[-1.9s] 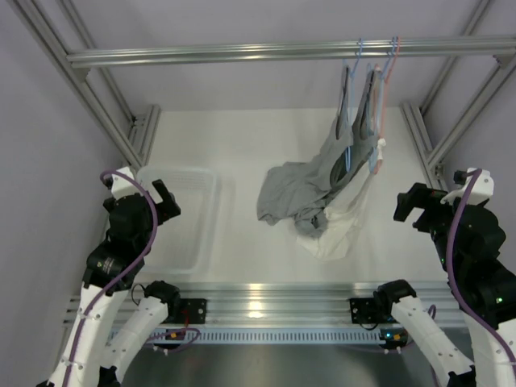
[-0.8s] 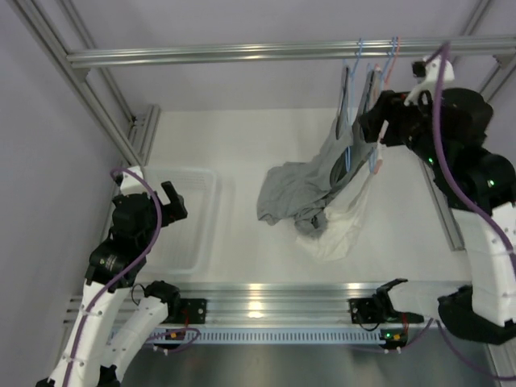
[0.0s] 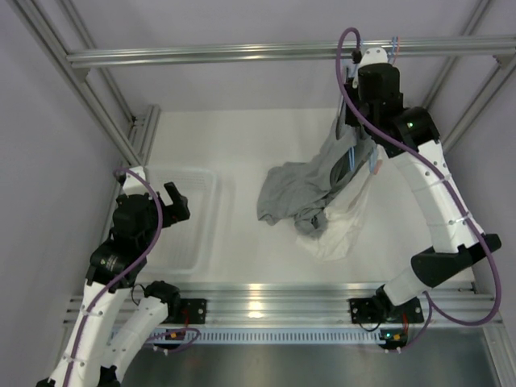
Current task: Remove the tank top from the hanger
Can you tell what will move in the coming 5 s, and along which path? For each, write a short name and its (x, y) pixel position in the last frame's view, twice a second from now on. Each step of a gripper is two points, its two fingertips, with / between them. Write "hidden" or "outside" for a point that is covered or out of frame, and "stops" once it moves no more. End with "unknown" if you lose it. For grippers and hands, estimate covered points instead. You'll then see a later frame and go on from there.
gray tank top: (307, 171) (309, 169) (314, 166) (311, 173) (314, 181) (313, 186) (311, 186) (309, 183) (308, 185) stops
blue wire hanger: (352, 105) (352, 105) (361, 98) (350, 124) (353, 142) (354, 149) (352, 150) (349, 152) (348, 158) stops
robot's left gripper: (155, 206)/(185, 198) (155, 206)/(186, 198) (156, 205)/(186, 198) (175, 192)/(204, 188) (301, 136)/(326, 153) (308, 117)/(324, 127) (316, 117)/(316, 117) (290, 98)/(290, 98) (283, 96)/(283, 96) (290, 105)/(290, 105) (293, 111)/(295, 112)
robot's right gripper: (349, 109)/(353, 108) (349, 110)/(350, 110) (358, 100)/(358, 100) (351, 125)/(351, 124) (354, 154)/(354, 154) (352, 160)/(352, 160) (349, 159)/(349, 158) (355, 171)/(355, 171) (355, 185)/(355, 185) (349, 178)/(349, 178) (354, 176)/(355, 176)

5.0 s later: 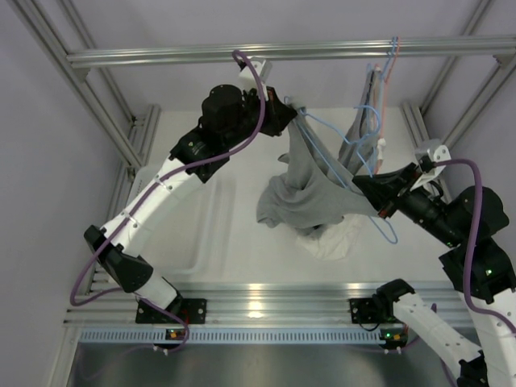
gray tank top: (309, 187) (309, 189) (308, 188) (307, 189) (305, 192) (297, 202) (291, 206) (298, 216) (306, 231) (302, 235) (298, 235)
blue wire hanger: (346, 158) (350, 158) (346, 160) (340, 164) (331, 161) (294, 144) (271, 133) (288, 118) (286, 108) (293, 89) (308, 86)
robot's left gripper: (293, 111)/(295, 111) (295, 117)/(295, 117) (278, 112)/(278, 112) (275, 103)/(275, 103) (287, 116)/(287, 116) (273, 164)/(273, 164) (277, 168)/(277, 168) (306, 214)/(306, 214) (317, 263)/(317, 263) (297, 264)/(297, 264) (254, 231)/(279, 239)
robot's right gripper: (354, 176)/(354, 176) (357, 174)/(357, 173) (356, 176)/(357, 176) (348, 190)/(348, 189) (345, 186)/(346, 186) (299, 171)/(299, 170) (272, 158)/(272, 158) (281, 130)/(281, 130) (292, 127)/(293, 127) (302, 114)/(302, 114) (303, 104)/(303, 104)

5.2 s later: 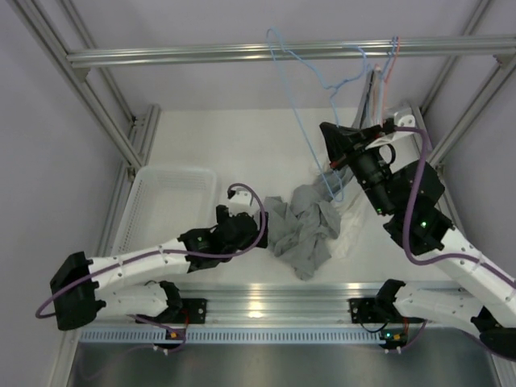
gray tank top: (298, 235) (298, 235) (298, 235) (298, 235) (298, 235) (298, 235) (293, 233) (276, 220) (238, 203) (190, 171) (167, 179)
blue wire hanger: (318, 103) (327, 137) (329, 101) (317, 101) (314, 103) stops
robot's left gripper: (238, 225)/(267, 230) (225, 217)/(254, 223) (224, 220)/(253, 226) (225, 221)/(254, 228) (236, 222)/(264, 231) (286, 225)/(309, 241) (303, 234)/(304, 235) (269, 202)/(270, 202) (221, 160)/(222, 160) (151, 97)/(152, 96) (126, 104)/(127, 104)
robot's right gripper: (323, 123)/(323, 122) (325, 142)/(326, 142) (326, 103)/(326, 103) (311, 111)/(312, 111) (293, 127)/(325, 123) (356, 150)/(390, 145) (355, 171)/(389, 163) (359, 169)/(394, 163) (364, 165)/(401, 159) (356, 162)/(392, 157) (350, 162)/(386, 155)

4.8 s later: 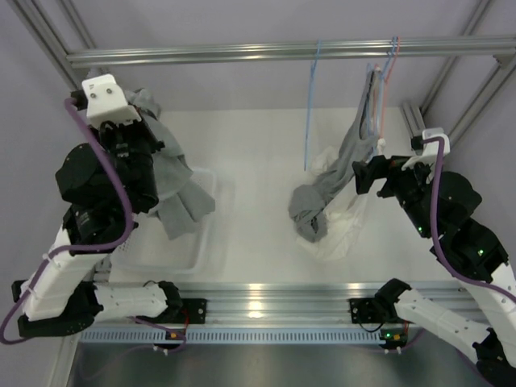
gray tank top: (163, 165) (176, 205) (178, 221) stops
gray tank top: (334, 176) (334, 176) (334, 176) (334, 176) (334, 176) (333, 175) (333, 172) (331, 171) (331, 168) (338, 178) (351, 194)
blue wire hanger: (377, 105) (377, 105) (377, 105) (377, 105) (376, 105) (372, 105) (366, 105) (361, 104) (361, 101) (374, 123) (393, 159)
robot's left gripper: (133, 109)/(135, 109) (161, 152)/(162, 152) (156, 201)/(183, 187) (166, 202)/(196, 195) (169, 208)/(200, 204) (169, 208)/(199, 204) (169, 208)/(199, 204) (170, 208)/(200, 204) (170, 208)/(200, 205) (203, 186)/(227, 191) (311, 154)/(329, 181)
robot's right gripper: (354, 162)/(390, 156) (349, 162)/(384, 155) (346, 138)/(382, 133) (357, 93)/(386, 92) (360, 103)/(379, 102) (363, 118)/(368, 118) (366, 119)/(366, 119) (358, 110)/(358, 110) (358, 98)/(358, 98) (374, 125)/(375, 125) (393, 177)/(393, 176)

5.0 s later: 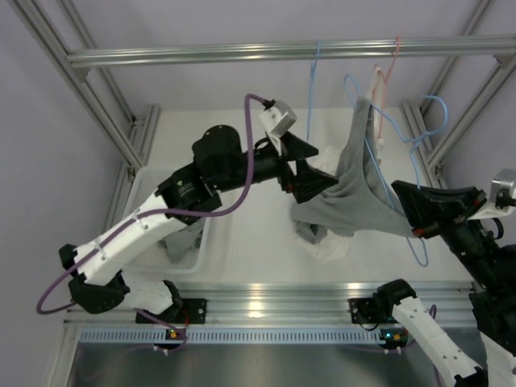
gray tank top: (352, 195) (347, 207) (345, 209) (338, 202) (335, 200) (331, 215) (319, 231) (305, 240) (300, 242) stops
blue wire hanger: (394, 161) (392, 182) (391, 185) (382, 185) (382, 185) (398, 167) (377, 136) (391, 126) (375, 157) (361, 153) (351, 111)
robot's left gripper: (317, 150)/(336, 177) (347, 135)/(365, 155) (350, 131)/(351, 132) (330, 113)/(330, 113) (312, 95)/(312, 95) (336, 132)/(336, 133) (323, 214)/(323, 214) (265, 226)/(265, 226) (216, 212)/(247, 213) (205, 210)/(237, 212) (201, 210)/(233, 211)
robot's right gripper: (395, 180)/(395, 180) (390, 201)/(390, 201) (388, 207)/(388, 207) (382, 208)/(382, 208) (385, 226)/(385, 226) (388, 223)/(388, 223) (351, 174)/(352, 174) (381, 156)/(381, 156) (359, 177)/(359, 177) (352, 161)/(352, 161) (344, 105)/(344, 105)

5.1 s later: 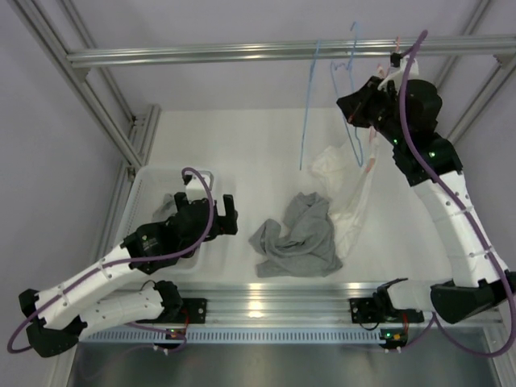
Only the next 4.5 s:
gray tank top: (300, 243) (300, 243) (300, 243) (300, 242) (289, 235) (231, 205) (191, 198) (157, 195) (168, 213) (171, 211)
blue wire hanger: (348, 98) (356, 105) (352, 101) (348, 99) (342, 103) (339, 103) (338, 103) (339, 103) (347, 103) (347, 103)
robot's left gripper: (204, 211)/(236, 213) (240, 218)/(266, 227) (281, 219)/(303, 236) (305, 238)/(310, 243) (288, 211)/(289, 212) (215, 171)/(216, 172) (139, 124)/(140, 124) (153, 156)/(153, 156) (161, 214)/(187, 200) (124, 193)/(156, 178)
robot's right gripper: (339, 101)/(339, 101) (337, 120)/(337, 120) (348, 144)/(376, 140) (366, 175)/(398, 167) (367, 176)/(400, 169) (368, 175)/(401, 168) (365, 174)/(397, 166) (362, 177)/(393, 168) (359, 178)/(390, 170) (397, 194)/(437, 197)

